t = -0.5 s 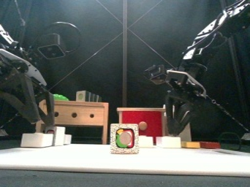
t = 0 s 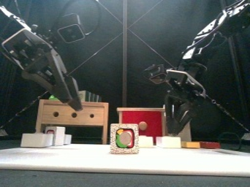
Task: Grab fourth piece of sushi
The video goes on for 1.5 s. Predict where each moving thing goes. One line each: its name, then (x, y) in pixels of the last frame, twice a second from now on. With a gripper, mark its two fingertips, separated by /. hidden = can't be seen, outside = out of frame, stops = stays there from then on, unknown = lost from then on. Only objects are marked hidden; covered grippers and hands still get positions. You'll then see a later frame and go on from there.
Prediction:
left gripper: (77, 110)/(82, 109) (107, 119)/(116, 123) (119, 131)/(124, 132) (127, 137)/(128, 137)

